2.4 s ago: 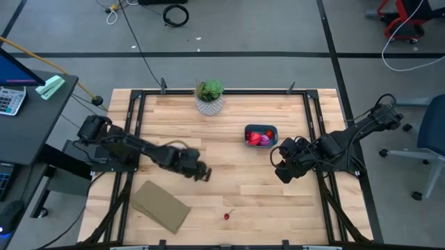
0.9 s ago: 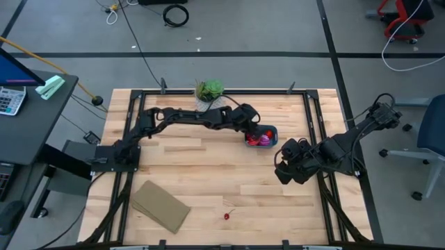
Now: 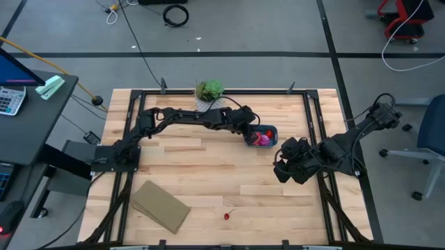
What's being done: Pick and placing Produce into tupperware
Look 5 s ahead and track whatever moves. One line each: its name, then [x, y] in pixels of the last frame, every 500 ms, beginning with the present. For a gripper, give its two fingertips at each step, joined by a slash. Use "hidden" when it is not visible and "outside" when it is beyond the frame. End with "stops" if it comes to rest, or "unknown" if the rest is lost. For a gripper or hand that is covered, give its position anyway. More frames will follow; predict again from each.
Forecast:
red cherry with stem: [227, 216] [227, 216] [227, 216] [226, 217] [225, 217] [225, 217] [225, 217] [224, 216] [228, 198] [242, 161] [257, 135]
robot's left gripper: [251, 127]/[255, 131] [252, 132]/[255, 135] [233, 103]/[234, 106] [217, 98]/[218, 101] [213, 104]/[214, 107] stops
robot's right gripper: [273, 164]/[280, 157] [265, 180]/[269, 170] [239, 210]/[240, 199] [232, 220]/[233, 210] [231, 215]/[232, 205] [228, 212]/[229, 203] [229, 213]/[230, 206] [230, 210]/[230, 210] [228, 201]/[228, 201] [256, 145]/[256, 145] [277, 124]/[277, 124]

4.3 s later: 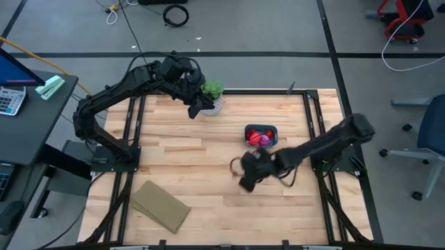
red cherry with stem: [235, 174] [253, 142] hidden hidden hidden hidden hidden hidden [259, 134] stops
robot's left gripper: [213, 104]/[214, 107] [213, 103]/[214, 107] [213, 103]/[214, 107] [213, 103]/[214, 107] [213, 103]/[214, 107] [213, 103]/[214, 107] [213, 103]/[214, 107] [213, 104]/[214, 107] [209, 102]/[211, 105] [154, 102]/[155, 105] [119, 108]/[117, 114]
robot's right gripper: [241, 173]/[241, 173] [274, 126]/[274, 126] [277, 130]/[277, 130] [277, 137]/[277, 137] [278, 141]/[278, 141] [270, 140]/[270, 140] [269, 141]/[271, 140] [268, 143]/[271, 139] [272, 125]/[275, 119] [318, 107]/[322, 103] [307, 120]/[307, 115]

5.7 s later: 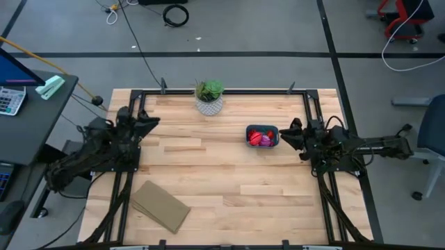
robot's left gripper: [159, 119]/[158, 123] [169, 118]/[169, 121] [170, 122]/[171, 124] [171, 123]/[171, 125] [174, 142]/[174, 145] stops
robot's right gripper: [281, 136]/[279, 131] [275, 135]/[275, 131] [271, 139]/[272, 136] [271, 139]/[272, 136] [274, 136]/[275, 134] stops

